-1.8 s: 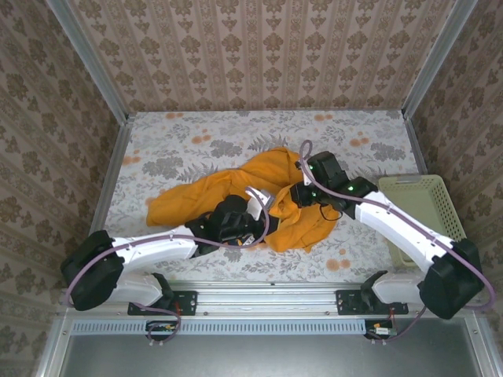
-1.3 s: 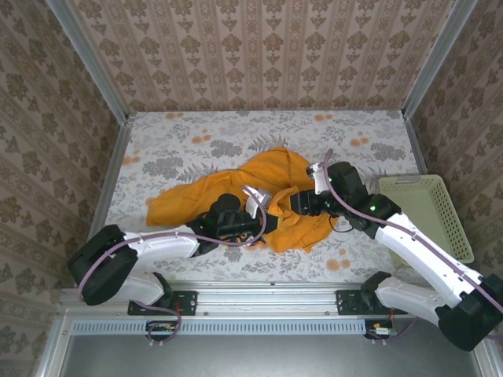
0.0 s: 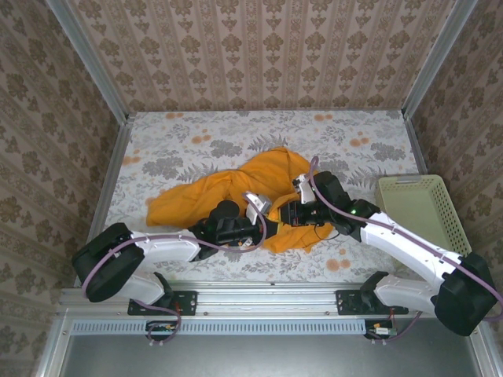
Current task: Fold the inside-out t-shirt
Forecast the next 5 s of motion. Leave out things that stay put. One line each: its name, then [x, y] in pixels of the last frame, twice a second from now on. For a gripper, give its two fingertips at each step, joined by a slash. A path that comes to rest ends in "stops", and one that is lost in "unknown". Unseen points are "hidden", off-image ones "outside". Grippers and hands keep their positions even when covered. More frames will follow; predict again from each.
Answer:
orange t-shirt: [251, 201] [251, 201] [254, 202] [258, 204] [262, 205] [262, 205] [262, 205] [279, 179] [277, 143] [214, 147] [200, 177]
robot's left gripper: [282, 222]/[282, 223] [281, 222]/[282, 223] [278, 219]/[282, 223] [232, 190]/[247, 194] [242, 200]/[258, 202] [257, 203]/[271, 203] [264, 190]/[266, 190] [249, 123]/[249, 123] [232, 110]/[232, 110] [164, 98]/[165, 98] [198, 126]/[199, 126]
robot's right gripper: [278, 215]/[281, 215] [279, 216]/[281, 216] [298, 212]/[299, 212] [351, 204]/[352, 204] [351, 223]/[352, 224] [350, 224]/[351, 224] [353, 224]/[353, 224] [367, 182]/[368, 182] [364, 160]/[365, 160] [286, 131]/[287, 131] [261, 97]/[262, 97]

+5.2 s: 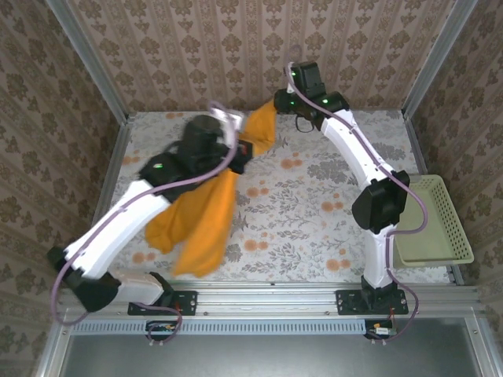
orange t-shirt: [208, 196] [226, 201] [240, 205] [241, 205] [262, 194] [270, 191] [270, 191] [270, 191] [270, 191] [272, 186] [269, 182]
robot's left gripper: [251, 146]/[252, 146] [253, 169]/[270, 171] [167, 230]/[186, 222] [180, 224]/[190, 219] [195, 190]/[196, 189] [183, 198]/[198, 192] [207, 226]/[225, 225] [202, 234]/[213, 234] [183, 239]/[188, 238] [187, 224]/[187, 224] [169, 183]/[170, 183]
robot's right gripper: [278, 99]/[282, 100] [317, 143]/[334, 147] [276, 232]/[294, 230] [273, 239]/[280, 238] [322, 197]/[323, 197] [327, 192]/[327, 193] [326, 192]/[326, 192] [340, 189]/[341, 189] [345, 187]/[345, 187] [344, 180]/[345, 180] [324, 176]/[334, 178]

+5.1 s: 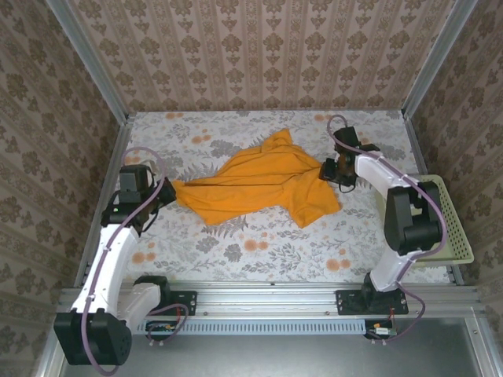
orange t-shirt: [268, 181] [267, 181] [266, 181] [257, 160] [263, 185] [267, 195] [267, 196] [267, 194] [266, 186] [264, 177] [264, 172]
robot's left gripper: [170, 188]/[170, 188] [165, 190]/[166, 190] [164, 184]/[165, 184] [143, 132]/[143, 131] [171, 150]/[171, 150] [181, 159]/[188, 153] [190, 175]/[200, 169] [194, 180]/[202, 177] [194, 173]/[194, 173] [165, 141]/[165, 141] [102, 154]/[103, 154]
robot's right gripper: [325, 177]/[337, 180] [330, 201]/[342, 205] [335, 202]/[335, 202] [402, 124]/[402, 124] [374, 152]/[375, 152] [358, 153]/[358, 153] [356, 152]/[356, 152] [356, 152]/[356, 152] [360, 151]/[361, 151] [392, 127]/[393, 127] outside

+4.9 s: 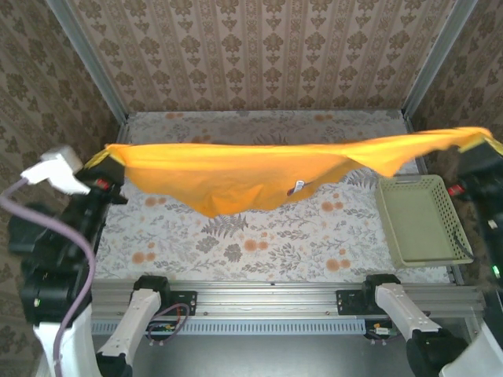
orange t-shirt: [263, 170] [268, 177] [267, 133] [259, 93] [262, 137] [268, 169] [269, 182] [272, 197] stops
robot's left gripper: [115, 148]/[115, 148] [131, 120]/[131, 120] [144, 80]/[144, 80] [117, 35]/[117, 34] [196, 170]/[196, 170] [187, 217]/[188, 217] [177, 234]/[177, 234] [167, 249]/[175, 239] [174, 223]/[186, 213] [198, 164]/[212, 156] [189, 136]/[203, 129]
robot's right gripper: [478, 132]/[479, 132] [457, 97]/[458, 97] [394, 43]/[395, 43] [420, 2]/[420, 2] [353, 171]/[353, 171] [357, 218]/[357, 218] [364, 240]/[364, 241] [370, 242]/[377, 253] [367, 210]/[382, 226] [315, 145]/[333, 153] [301, 127]/[317, 133]

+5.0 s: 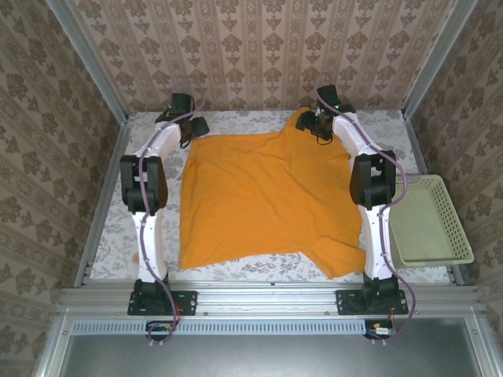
robot's left gripper: [189, 135]/[203, 129] [190, 143]/[199, 141] [179, 147]/[180, 147] [195, 133]/[206, 131] [196, 142]/[202, 141] [191, 144]/[191, 144] [189, 134]/[189, 134] [184, 132]/[192, 128] [188, 137]/[197, 132] stops
robot's right gripper: [301, 127]/[317, 133] [308, 138]/[320, 145] [318, 143]/[329, 151] [320, 146]/[330, 153] [321, 147]/[331, 155] [322, 148]/[333, 156] [323, 149]/[333, 157] [324, 133]/[336, 140] [319, 126]/[333, 133] [318, 122]/[330, 128] [317, 121]/[328, 126]

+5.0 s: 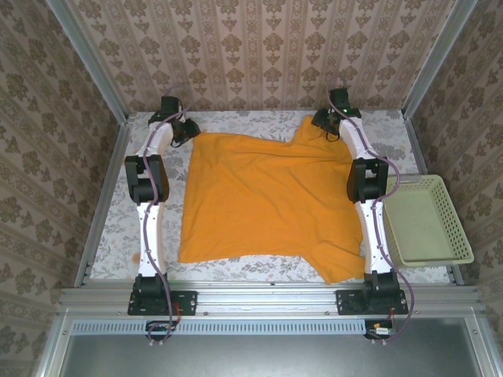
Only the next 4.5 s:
orange t-shirt: [276, 199] [276, 199] [276, 199] [275, 196] [275, 193] [276, 191] [276, 198] [276, 205] [276, 210] [276, 210]
robot's left gripper: [192, 136]/[197, 133] [195, 134]/[202, 130] [196, 134]/[199, 133] [195, 135]/[195, 135] [187, 126]/[188, 126] [187, 126]/[187, 126] [187, 129]/[187, 129] [186, 151]/[186, 151] [183, 169]/[183, 169] [180, 175]/[182, 173]
robot's right gripper: [317, 121]/[328, 126] [322, 124]/[322, 124] [322, 123]/[323, 123] [325, 112]/[325, 112] [326, 105]/[326, 105] [331, 95]/[332, 95] [336, 118]/[337, 118] [344, 142]/[345, 143] [347, 162]/[348, 163] [342, 179]/[350, 185]

